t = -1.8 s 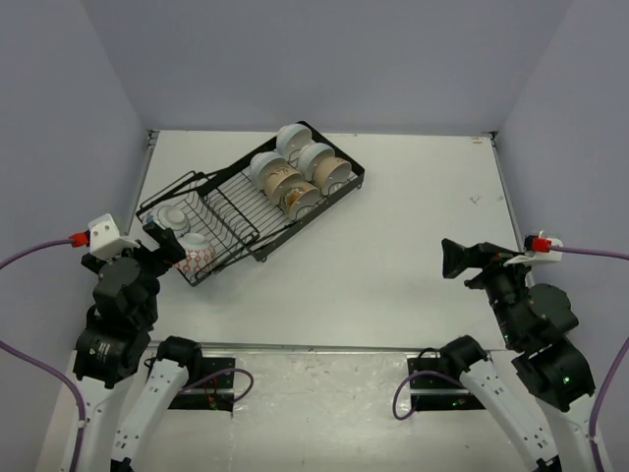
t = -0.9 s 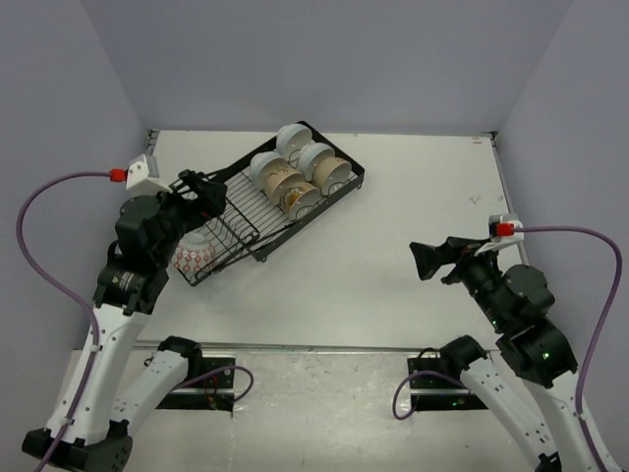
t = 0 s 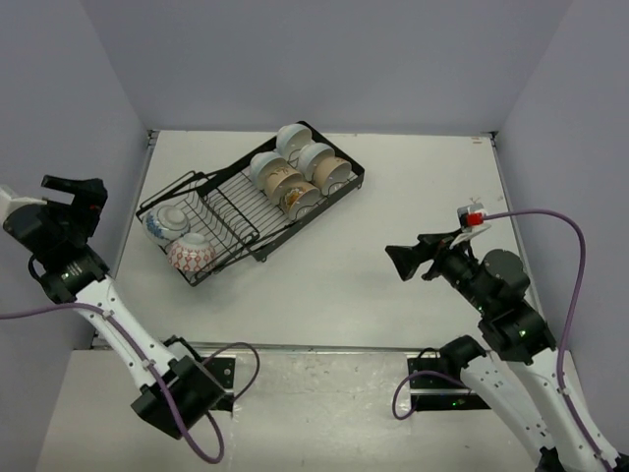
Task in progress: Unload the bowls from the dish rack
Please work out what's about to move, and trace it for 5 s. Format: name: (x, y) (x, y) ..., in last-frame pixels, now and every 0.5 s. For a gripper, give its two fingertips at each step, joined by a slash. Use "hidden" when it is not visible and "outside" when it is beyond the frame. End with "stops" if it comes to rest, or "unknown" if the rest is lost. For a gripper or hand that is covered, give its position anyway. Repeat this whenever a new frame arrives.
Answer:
robot's left gripper: (84, 213)/(99, 180) (113, 244)/(123, 214) (134, 243)/(142, 218) (146, 234)/(153, 213) (146, 230)/(153, 210) (154, 230)/(158, 211) (154, 229)/(157, 214) (155, 229)/(156, 216) (155, 227)/(155, 219) (157, 224)/(157, 218) (161, 219)/(161, 214)
robot's right gripper: (387, 246)/(417, 235) (381, 249)/(410, 237) (380, 248)/(410, 238) (376, 248)/(405, 238) (374, 250)/(403, 239) (370, 252)/(398, 242) stops

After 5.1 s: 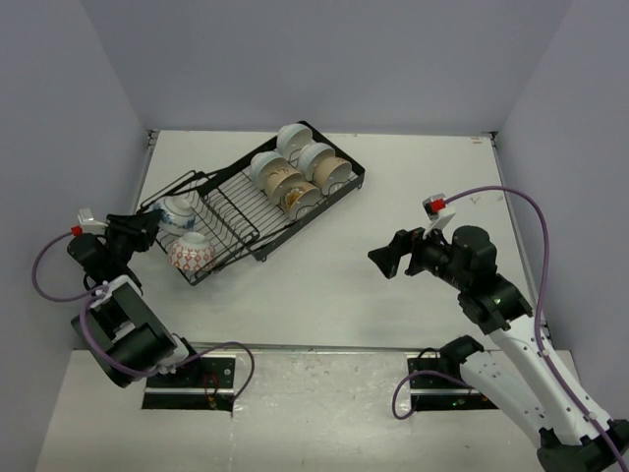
blue and white floral bowl: (174, 215) (174, 210) (175, 210) (178, 208) (181, 196) (185, 141) (320, 171) (344, 235) (338, 257) hidden (337, 260)
robot's left gripper: (161, 217)/(161, 211) (161, 208)/(162, 204) (169, 198)/(169, 196) (170, 193)/(170, 192) (175, 184)/(175, 183) (177, 134)/(177, 134) (350, 156)/(351, 157) (368, 264)/(368, 264) (353, 268)/(354, 269) (338, 247)/(366, 270) (186, 205)/(219, 184)
robot's right gripper: (370, 252)/(397, 241) (370, 252)/(397, 241) (371, 251)/(399, 240) (372, 249)/(400, 238) (373, 249)/(401, 238) (380, 244)/(410, 235) (465, 234)/(500, 238) (465, 247)/(503, 250) (452, 252)/(489, 251) (446, 253)/(483, 250) (423, 246)/(459, 241)

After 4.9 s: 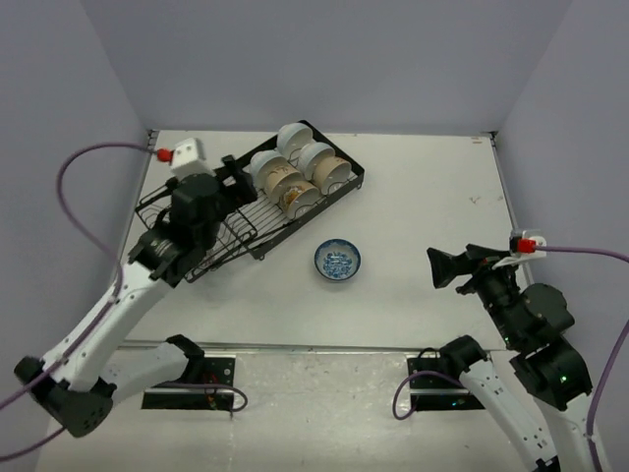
robot's left gripper: (216, 189)/(253, 176) (163, 262)/(178, 232) (184, 287)/(189, 255) (181, 279)/(187, 248) (174, 276)/(182, 245) (169, 271)/(180, 239) (165, 262)/(177, 227) (180, 224)/(207, 196) (108, 216)/(126, 181) (147, 254)/(161, 224) (153, 272)/(165, 240)
robot's right gripper: (430, 247)/(467, 243) (404, 245)/(437, 236) (405, 251)/(437, 239) (405, 252)/(437, 239) (399, 253)/(430, 240) (389, 252)/(418, 238) (388, 253)/(417, 238) (389, 252)/(417, 237) (392, 253)/(421, 237) (394, 255)/(424, 238) (389, 254)/(418, 238)

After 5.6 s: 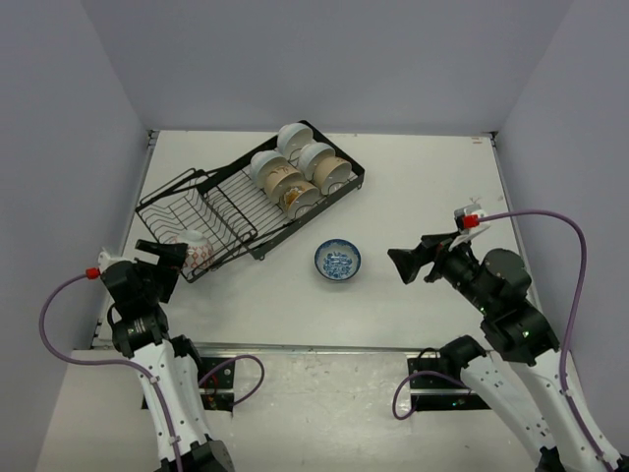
red patterned bowl with blue interior: (189, 251) (189, 251) (189, 251) (189, 248) (189, 248) (192, 245) (195, 242) (198, 239) stops
robot's left gripper: (172, 274)/(184, 245) (173, 267)/(186, 240) (174, 264)/(187, 238) (177, 260)/(189, 237) (180, 258)/(191, 237) (182, 253)/(191, 237) (183, 247)/(190, 233) (184, 243)/(188, 232) stops

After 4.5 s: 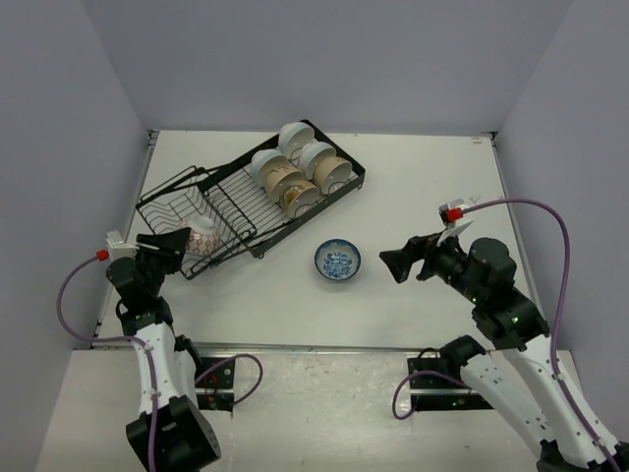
red patterned bowl with blue interior: (199, 236) (199, 236) (199, 234) (199, 232) (197, 230) (195, 221) (230, 172) (269, 127) hidden hidden (340, 249)
robot's left gripper: (185, 238)/(187, 229) (185, 239)/(187, 229) (186, 237)/(188, 229) (188, 231)/(190, 226) (195, 221)/(195, 220) (195, 214)/(195, 214) (197, 170)/(197, 170) (353, 175)/(354, 175) (357, 249)/(357, 249) (357, 262)/(357, 263) (352, 267)/(353, 267)
robot's right gripper: (381, 252)/(411, 239) (389, 253)/(419, 238) (388, 252)/(418, 237) (387, 249)/(417, 235) (387, 249)/(417, 235) (387, 249)/(417, 235) (388, 249)/(417, 235) (454, 236)/(492, 235) (457, 244)/(497, 241) stops

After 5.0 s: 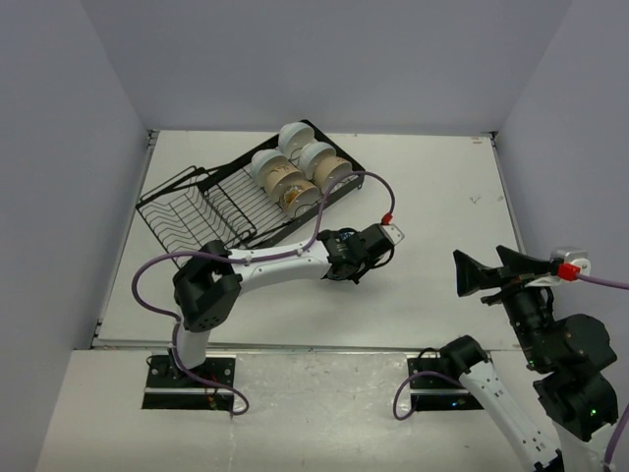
robot's left gripper: (353, 266)/(353, 266) (349, 267)/(354, 273) (345, 256)/(360, 271) (347, 257)/(359, 271) (351, 264)/(357, 270) (346, 261)/(359, 274) (333, 225)/(368, 244) (182, 179)/(220, 160) (164, 237)/(202, 222) (166, 233)/(204, 219) (169, 230)/(208, 218)
robot's right gripper: (457, 248)/(498, 243) (455, 248)/(495, 243) (454, 249)/(494, 243) (453, 249)/(493, 243) (453, 249)/(493, 243) (451, 249)/(491, 243) (440, 233)/(479, 231) (371, 188)/(391, 198) (347, 165)/(352, 175) (335, 152)/(339, 162) (336, 155)/(340, 163)

